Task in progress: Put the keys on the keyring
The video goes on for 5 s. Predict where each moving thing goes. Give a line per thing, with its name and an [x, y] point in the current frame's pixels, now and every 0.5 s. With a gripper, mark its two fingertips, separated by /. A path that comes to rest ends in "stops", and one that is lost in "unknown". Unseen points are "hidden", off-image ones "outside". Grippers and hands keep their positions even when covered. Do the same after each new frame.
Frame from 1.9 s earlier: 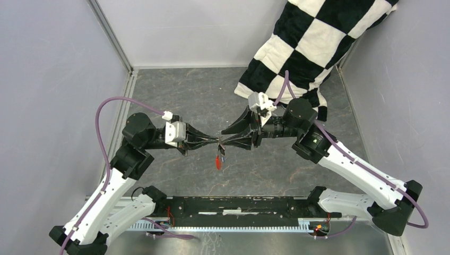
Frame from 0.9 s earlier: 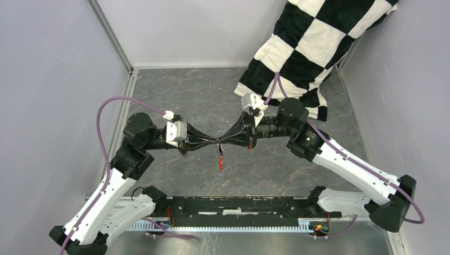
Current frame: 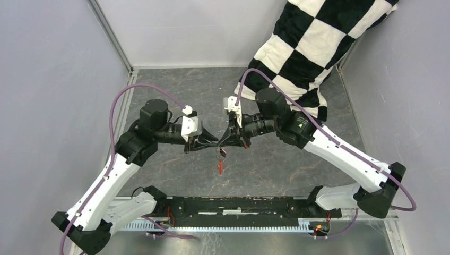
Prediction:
metal keyring with red handle: [220, 159] [220, 159] [219, 155] [220, 145] [221, 144] [219, 146] [223, 149] [217, 150] [213, 147] [223, 151] [217, 149]
blue-headed key: hidden [224, 166] [225, 159] hidden hidden [221, 154] hidden [226, 157] [232, 158] [217, 168] hidden
black-headed key: [223, 152] [222, 153] [223, 149] [224, 138] [224, 137] [224, 139] [226, 142] [224, 144] [219, 143] [225, 144] [222, 146]
robot's left gripper: [218, 141]/[218, 144] [217, 146]/[217, 146] [218, 143]/[218, 143] [218, 130]/[218, 130] [218, 130]/[218, 130] [218, 133]/[218, 133] [218, 133]/[218, 133] [218, 136]/[218, 136] stops
robot's right gripper: [219, 144]/[219, 144] [218, 145]/[218, 145] [221, 141]/[222, 129] [226, 146]/[228, 131] [223, 141]/[225, 131] [223, 135]/[223, 135] [225, 140]/[225, 140] [222, 144]/[222, 144] [218, 152]/[217, 144] [226, 139]/[227, 126] [219, 138]/[219, 138]

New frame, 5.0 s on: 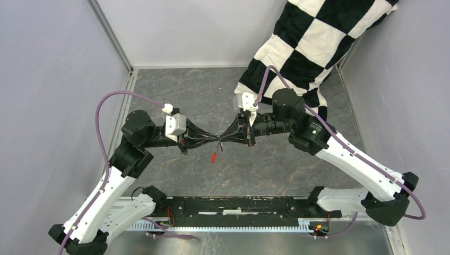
metal keyring with red handle: [217, 149] [224, 156] [223, 148] [222, 141] [204, 146] [211, 149] [215, 150] [218, 150] [211, 145] [215, 149] [220, 154]
blue-headed key: hidden hidden hidden [226, 137] [208, 154] [213, 155] [220, 159] [227, 163] hidden hidden [237, 167]
black-headed key: [221, 147] [224, 149] [225, 143] [223, 140] [209, 142] [211, 144] [212, 143] [214, 142] [221, 151] [216, 150] [210, 148]
robot's left gripper: [218, 138]/[218, 138] [218, 135]/[219, 151] [218, 138]/[220, 158] [207, 128]/[214, 149] [216, 142]/[219, 161] [214, 148]/[214, 148] [217, 154]/[217, 154] [221, 148]/[221, 148] [220, 136]/[221, 152] [197, 102]/[212, 120] [171, 98]/[192, 108]
robot's right gripper: [219, 138]/[219, 138] [220, 140]/[220, 140] [221, 133]/[221, 133] [221, 131]/[221, 131] [211, 131]/[211, 131] [210, 137]/[210, 137] [226, 142]/[231, 123] [225, 159]/[224, 142] [219, 154]/[219, 154] [224, 149]/[224, 149] [226, 159]/[226, 159]

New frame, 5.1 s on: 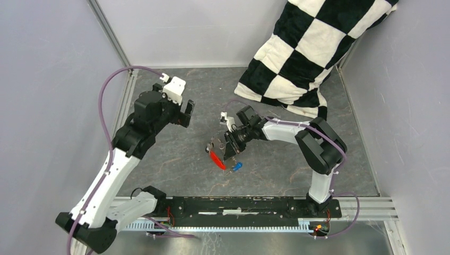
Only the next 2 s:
robot's left gripper: [171, 99]/[191, 109] [166, 120]/[183, 125] [166, 124]/[182, 128] [168, 133]/[183, 137] [166, 126]/[182, 129]
robot's right gripper: [225, 158]/[226, 157] [225, 144]/[235, 136] [254, 127]/[269, 116] [302, 139]/[322, 138] [309, 130]/[329, 133]

